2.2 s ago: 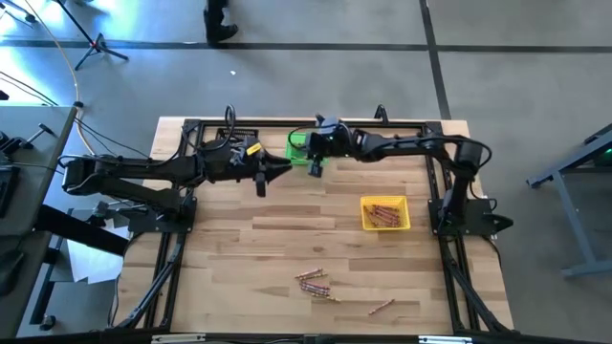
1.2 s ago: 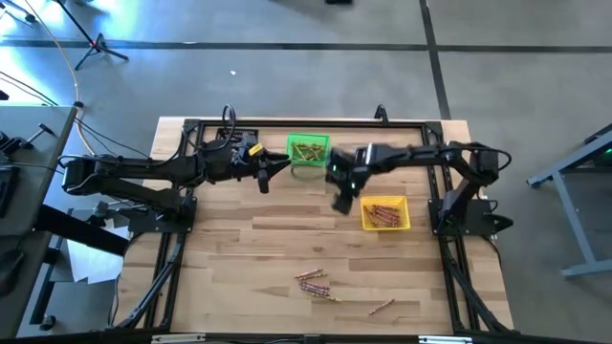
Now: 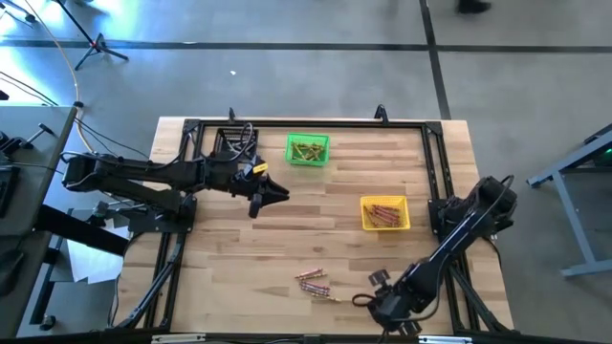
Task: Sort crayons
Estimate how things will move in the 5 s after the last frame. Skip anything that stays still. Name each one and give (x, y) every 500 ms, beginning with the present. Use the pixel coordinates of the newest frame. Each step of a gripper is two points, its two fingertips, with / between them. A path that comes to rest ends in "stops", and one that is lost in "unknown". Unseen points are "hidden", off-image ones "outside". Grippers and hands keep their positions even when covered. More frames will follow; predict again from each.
robot's left gripper: (289, 194)/(289, 198) (289, 191)/(290, 196) (289, 191)/(290, 195) (290, 191)/(290, 195) (290, 186)/(291, 190) (290, 185)/(291, 189) (289, 180)/(291, 184) (292, 208)/(292, 212) (300, 257)/(300, 262) (304, 276)/(303, 283) (312, 271)/(312, 277)
robot's right gripper: (388, 316)/(383, 307) (381, 311)/(377, 303) (380, 307)/(379, 306) (379, 281)/(379, 281) (382, 218)/(382, 218) (384, 214)/(385, 212) (363, 219)/(367, 216) (338, 229)/(339, 228) (355, 270)/(355, 269) (370, 291)/(370, 288) (369, 272)/(370, 268)

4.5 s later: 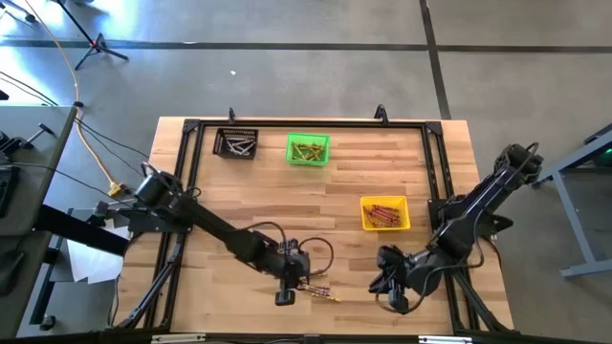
red crayon: (309, 273) hidden hidden hidden hidden hidden hidden hidden hidden (368, 204) (377, 210)
robot's left gripper: (304, 276)/(303, 283) (312, 271)/(312, 277) (315, 261)/(315, 267) (319, 262)/(319, 268) (318, 265)/(318, 271) (314, 266)/(314, 272) (311, 267)/(311, 273) (312, 267)/(312, 268) (327, 257)/(327, 257) (362, 212)/(362, 212) (388, 211)/(388, 211)
robot's right gripper: (370, 291)/(370, 288) (369, 272)/(370, 268) (367, 267)/(368, 263) (367, 266)/(368, 263) (367, 265)/(368, 262) (367, 265)/(368, 262) (367, 265)/(368, 262) (367, 265)/(368, 262) (368, 268)/(369, 265) (369, 270)/(371, 268) (363, 261)/(365, 258)

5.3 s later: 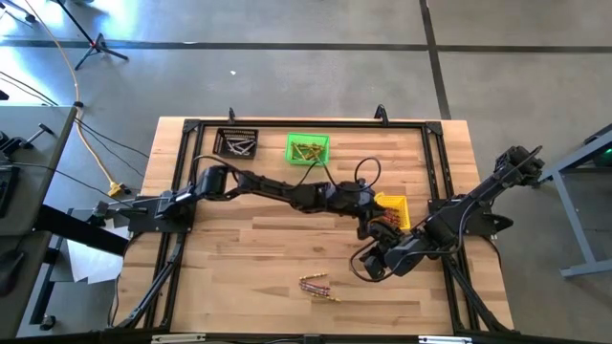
yellow crayon: (314, 276) hidden hidden hidden hidden hidden hidden hidden hidden (307, 150) (307, 150)
robot's left gripper: (386, 211)/(386, 213) (366, 242)/(365, 247) (307, 272)/(306, 278) (317, 268)/(318, 275) (316, 271)/(317, 278) (317, 270)/(318, 277) (317, 267)/(317, 267) (321, 205)/(321, 205) (316, 140)/(316, 140) (309, 142)/(309, 143) (310, 149)/(312, 153)
robot's right gripper: (362, 259)/(364, 257) (368, 263)/(369, 260) (386, 253)/(387, 251) (386, 253)/(387, 251) (385, 253)/(387, 251) (385, 253)/(387, 251) (384, 255)/(385, 252) (381, 257)/(383, 254) (378, 249)/(380, 247) (374, 239)/(376, 236) (371, 232)/(374, 230)

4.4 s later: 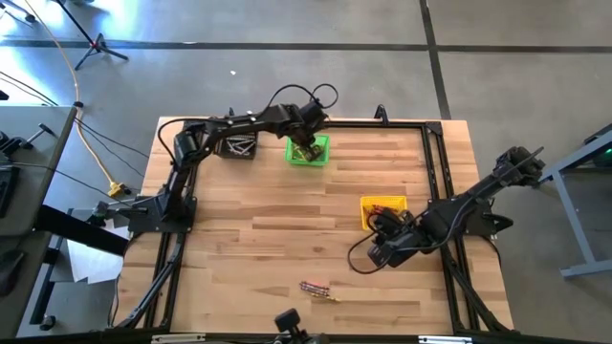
red crayon: (316, 291) (316, 291) (316, 291) (316, 291) hidden hidden hidden hidden hidden hidden (381, 207)
red crayon: (317, 286) (317, 286) (317, 286) (317, 286) hidden hidden hidden (319, 272) hidden hidden (319, 269)
robot's left gripper: (310, 141)/(310, 141) (309, 144)/(311, 148) (315, 205)/(315, 208) (308, 257)/(308, 261) (313, 285)/(314, 290) (313, 288)/(313, 293) (310, 291)/(310, 296) (309, 294)/(309, 295) (325, 281)/(325, 281) (366, 229)/(366, 229) (376, 212)/(376, 212)
robot's right gripper: (374, 241)/(376, 239) (371, 232)/(374, 230) (371, 232)/(374, 230) (376, 243)/(378, 240) (397, 271)/(398, 268) (403, 278)/(404, 274) (403, 278)/(404, 274) (403, 278)/(404, 274) (400, 275)/(401, 272) (392, 268)/(394, 265) (388, 262)/(390, 259)

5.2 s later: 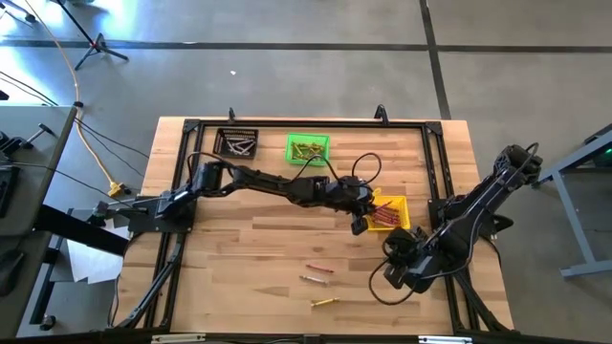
robot's left gripper: (376, 210)/(376, 211) (374, 212)/(376, 219) (317, 277)/(316, 282) (318, 282)/(317, 288) (318, 278)/(318, 285) (319, 275)/(320, 281) (317, 275)/(318, 281) (307, 280)/(307, 281) (271, 264)/(271, 264) (240, 182)/(241, 182) (228, 133)/(228, 133)
robot's right gripper: (386, 260)/(388, 257) (385, 258)/(387, 256) (385, 259)/(387, 256) (385, 258)/(386, 256) (385, 258)/(386, 255) (385, 258)/(386, 255) (385, 258)/(386, 255) (385, 258)/(386, 255) (385, 258)/(387, 255) (382, 251)/(383, 248) (370, 225)/(372, 222)

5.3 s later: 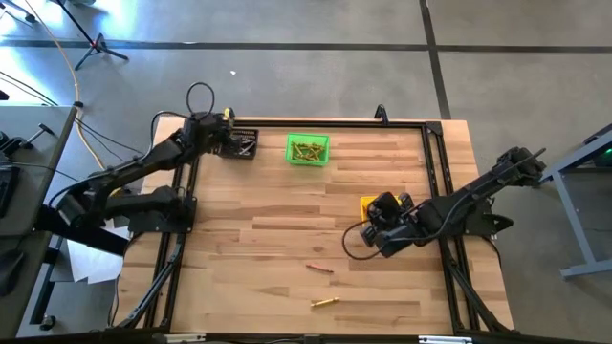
red crayon: (319, 269) (319, 269) (319, 269) (319, 269) (319, 269) (322, 269) (326, 269) (333, 265) (351, 248) (369, 230) (383, 216)
robot's left gripper: (231, 128)/(231, 129) (237, 133)/(240, 135) (267, 202)/(266, 204) (285, 238)/(284, 242) (306, 268)/(304, 272) (316, 265)/(314, 270) (313, 265)/(312, 270) (330, 268)/(330, 268) (373, 213)/(373, 213) (385, 216)/(385, 219) (329, 229)/(329, 232)
robot's right gripper: (368, 215)/(370, 213) (366, 208)/(369, 206) (366, 207)/(369, 205) (367, 213)/(369, 211) (368, 229)/(370, 227) (371, 256)/(373, 253) (374, 262)/(376, 259) (377, 277)/(379, 275) (375, 291)/(376, 288) (374, 285)/(375, 282) (383, 279)/(385, 276)

